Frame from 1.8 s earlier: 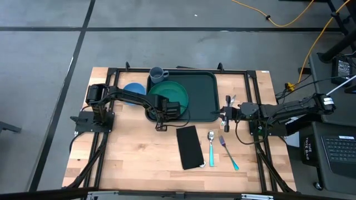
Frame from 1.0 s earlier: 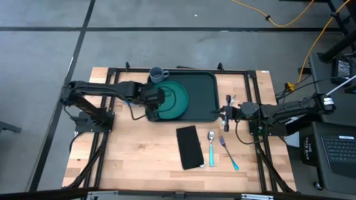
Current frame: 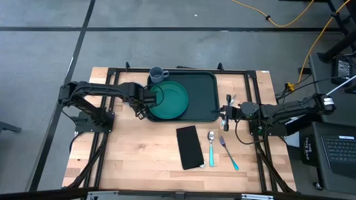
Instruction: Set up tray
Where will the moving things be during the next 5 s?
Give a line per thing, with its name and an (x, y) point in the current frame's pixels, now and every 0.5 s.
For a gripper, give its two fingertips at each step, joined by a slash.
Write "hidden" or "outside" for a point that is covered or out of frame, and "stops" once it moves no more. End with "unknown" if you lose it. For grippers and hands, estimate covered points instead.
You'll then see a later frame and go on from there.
blue bowl: hidden hidden (133, 94) (133, 94) (134, 94) (140, 94) (150, 93) (158, 93) (161, 94) (164, 94) (165, 95)
robot's left gripper: (137, 103)/(139, 106) (139, 100)/(141, 103) (140, 99)/(142, 103) (138, 103)/(139, 106) (139, 104)/(139, 104) (141, 102)/(141, 102) (149, 101)/(149, 101) (158, 108)/(158, 108) (163, 107)/(163, 107) stops

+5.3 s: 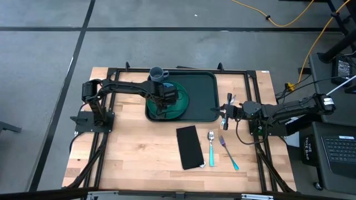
robot's left gripper: (166, 105)/(166, 106) (168, 101)/(168, 104) (165, 105)/(165, 107) (162, 128)/(162, 128) (159, 128)/(159, 128) (159, 133)/(159, 133) (152, 131)/(152, 131) stops
robot's right gripper: (210, 110)/(210, 109) (210, 110)/(210, 109) (210, 109)/(210, 109) (210, 117)/(210, 117) (203, 135)/(203, 135) (199, 161)/(199, 160) (202, 169)/(202, 168) (207, 175)/(206, 170) (205, 175)/(202, 165) (202, 170)/(200, 162) (201, 168)/(199, 160)

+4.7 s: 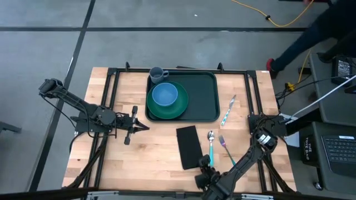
black napkin: (190, 147) (190, 147) (189, 146) (190, 145) (190, 145) (191, 144) (190, 143) (193, 143) (195, 142) (194, 129) (198, 113)
robot's left gripper: (150, 129)/(150, 129) (150, 129)/(150, 129) (150, 129)/(150, 129) (150, 129)/(150, 129) (150, 129)/(150, 129) (150, 129)/(150, 129) (149, 129)/(149, 129) (144, 127)/(144, 127) (142, 124)/(142, 124) (143, 119)/(143, 119) (145, 113)/(145, 113)
robot's right gripper: (201, 169)/(199, 161) (202, 167)/(200, 159) (201, 163)/(198, 156) (201, 163)/(198, 157) (199, 162)/(199, 159) (197, 160)/(197, 159) (198, 157)/(198, 156) (200, 150)/(200, 149) (202, 141)/(202, 140) (202, 130)/(202, 129) (205, 111)/(205, 111)

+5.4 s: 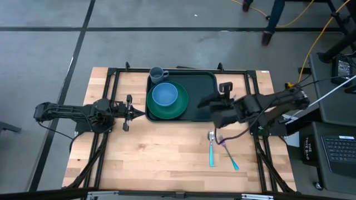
black napkin: (209, 102) (208, 93) (205, 84) (204, 86) (203, 88) (202, 89) (202, 91) stops
robot's right gripper: (215, 97)/(215, 97) (213, 89)/(213, 88) (210, 78)/(210, 78) (208, 71)/(208, 71) (208, 77)/(207, 77) (208, 89)/(207, 88) (208, 95)/(208, 94) (207, 99)/(206, 97) (209, 101)/(209, 100) (209, 105)/(208, 100) (208, 108)/(207, 102)

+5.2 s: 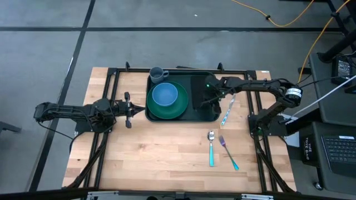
robot's left gripper: (145, 108)/(145, 108) (145, 108)/(145, 108) (145, 108)/(145, 108) (141, 108)/(141, 108) (142, 105)/(142, 105) (141, 104)/(141, 104) (141, 104)/(141, 104) (141, 101)/(141, 101) stops
robot's right gripper: (207, 107)/(206, 101) (206, 99)/(206, 94) (205, 95)/(205, 93) (208, 96)/(209, 95) (215, 112)/(215, 112) (221, 127)/(221, 127) (224, 140)/(224, 140) (228, 146)/(228, 146) (228, 148)/(229, 148) (226, 151)/(230, 147) (224, 152)/(228, 148)

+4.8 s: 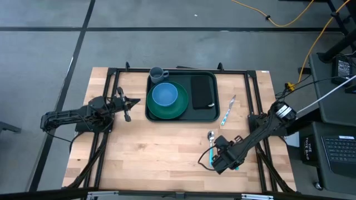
fork with teal handle: (229, 153) (229, 153) (229, 153) (229, 153) (229, 153) (229, 153) (229, 153) (229, 153) (228, 153) (225, 153) (221, 148)
robot's right gripper: (225, 151)/(229, 148) (224, 152)/(228, 149) (225, 152)/(229, 149) (224, 152)/(228, 149) (223, 151)/(227, 148) (223, 151)/(226, 148) (222, 149)/(224, 148) (223, 151)/(226, 149) (224, 150)/(224, 149) (220, 150)/(220, 150) (217, 142)/(217, 141)

